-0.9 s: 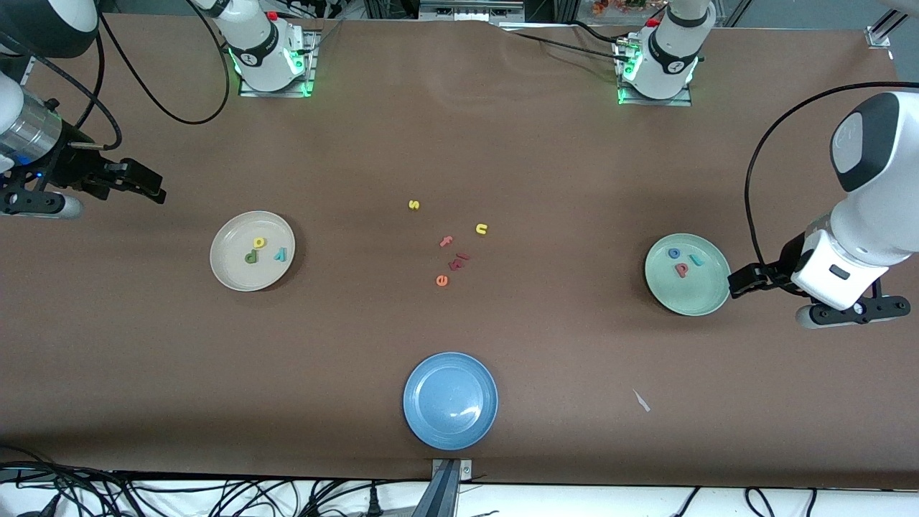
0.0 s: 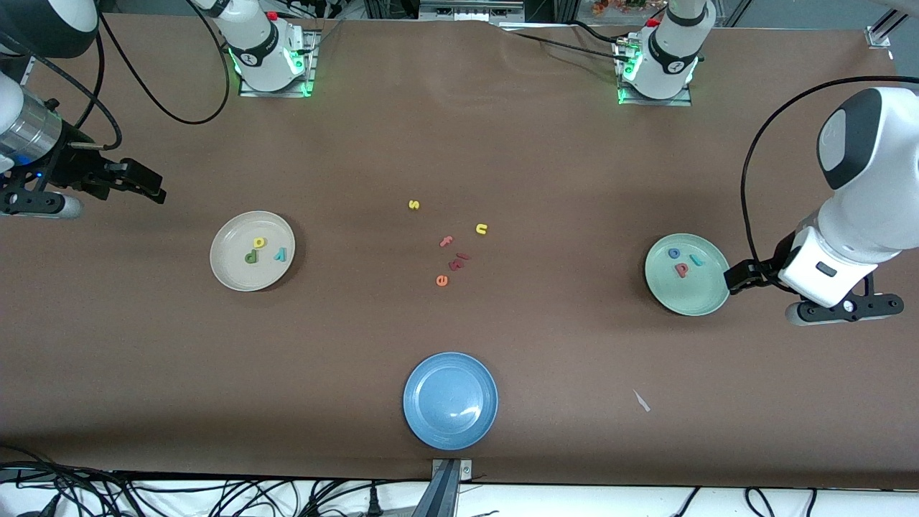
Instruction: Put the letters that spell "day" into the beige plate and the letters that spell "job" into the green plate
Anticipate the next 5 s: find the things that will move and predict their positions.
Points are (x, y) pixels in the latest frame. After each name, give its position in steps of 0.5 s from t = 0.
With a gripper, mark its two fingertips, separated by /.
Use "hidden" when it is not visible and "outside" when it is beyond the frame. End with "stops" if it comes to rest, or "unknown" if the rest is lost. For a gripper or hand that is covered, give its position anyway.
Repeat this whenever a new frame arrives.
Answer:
robot's left gripper: (732, 288)/(787, 283) (734, 287)/(789, 283) (734, 287)/(789, 283) (734, 287)/(789, 283) (734, 287)/(789, 283) (734, 287)/(789, 283) (730, 286)/(785, 283) (749, 267)/(809, 263) (726, 253)/(782, 251) (747, 257)/(805, 253) (772, 256)/(829, 247)

